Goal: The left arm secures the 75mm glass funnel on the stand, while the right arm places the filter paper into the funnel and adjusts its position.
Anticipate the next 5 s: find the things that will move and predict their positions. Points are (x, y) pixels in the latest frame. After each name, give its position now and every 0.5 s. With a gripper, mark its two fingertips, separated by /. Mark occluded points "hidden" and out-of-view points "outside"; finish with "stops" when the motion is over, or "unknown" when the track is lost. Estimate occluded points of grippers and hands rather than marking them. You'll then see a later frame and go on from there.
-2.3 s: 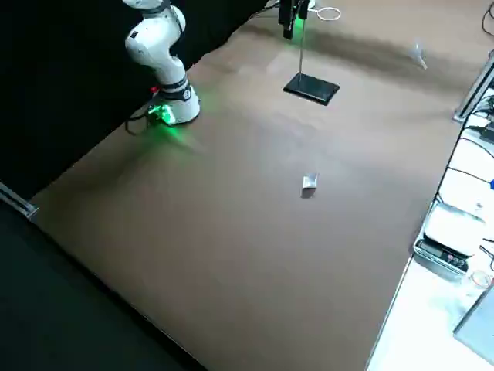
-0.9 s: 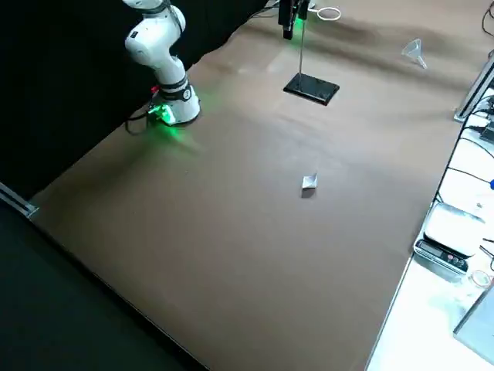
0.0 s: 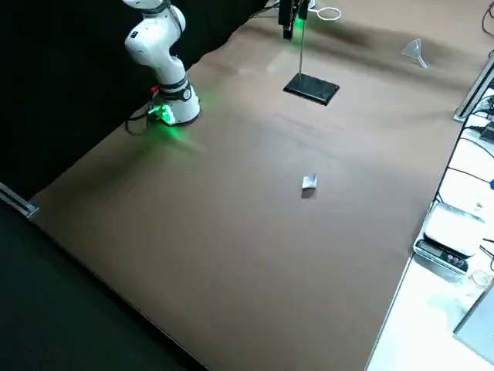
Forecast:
clear glass funnel: (415, 52) (415, 52) (415, 52) (415, 52) (415, 52) (416, 51) (417, 51) (424, 25) (416, 12) (399, 7) (383, 3)
left gripper: (287, 39)/(290, 31) (287, 39)/(290, 31) (287, 39)/(290, 31) (287, 39)/(290, 32) (287, 40)/(290, 32) (288, 53)/(289, 43) (289, 70)/(287, 58) (290, 95)/(286, 85) (294, 124)/(290, 114) (299, 153)/(296, 144) (305, 182)/(303, 173)
right gripper: outside outside (414, 25)/(435, 26) (413, 31)/(433, 32) (412, 37)/(431, 38) (416, 40)/(429, 40) (422, 41)/(426, 41) (430, 15)/(432, 15) outside outside outside

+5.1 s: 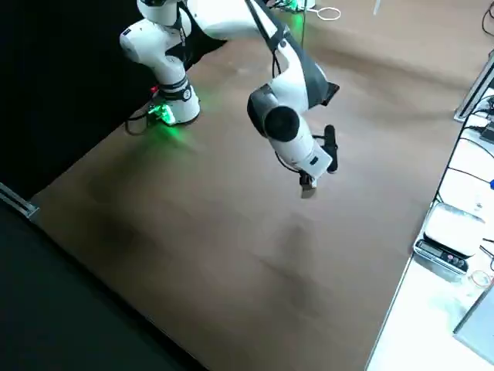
folded white filter paper: (310, 182) hidden hidden hidden hidden hidden hidden (291, 59) (298, 41) (301, 30) (305, 20)
left gripper: (306, 189)/(304, 181) (306, 196)/(304, 187) (305, 200)/(304, 193) (307, 196)/(307, 190) (309, 191)/(309, 187) (310, 177)/(310, 174) (302, 122)/(302, 119) (296, 69)/(295, 66) (303, 52)/(301, 49) (306, 41)/(305, 38) (309, 32)/(308, 29)

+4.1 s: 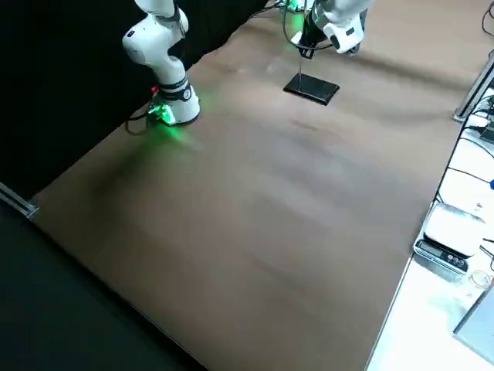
folded white filter paper: (299, 39) (302, 29) (305, 19) (308, 10) hidden hidden hidden (326, 11) stops
left gripper: (303, 49)/(302, 46) (307, 40)/(305, 37) (310, 31)/(309, 28) (313, 22)/(312, 19) (322, 15)/(321, 12) (332, 9)/(330, 6) (336, 7)/(334, 4) (331, 13)/(330, 10) (325, 33)/(324, 30) (319, 57)/(317, 53) (312, 57)/(311, 53)

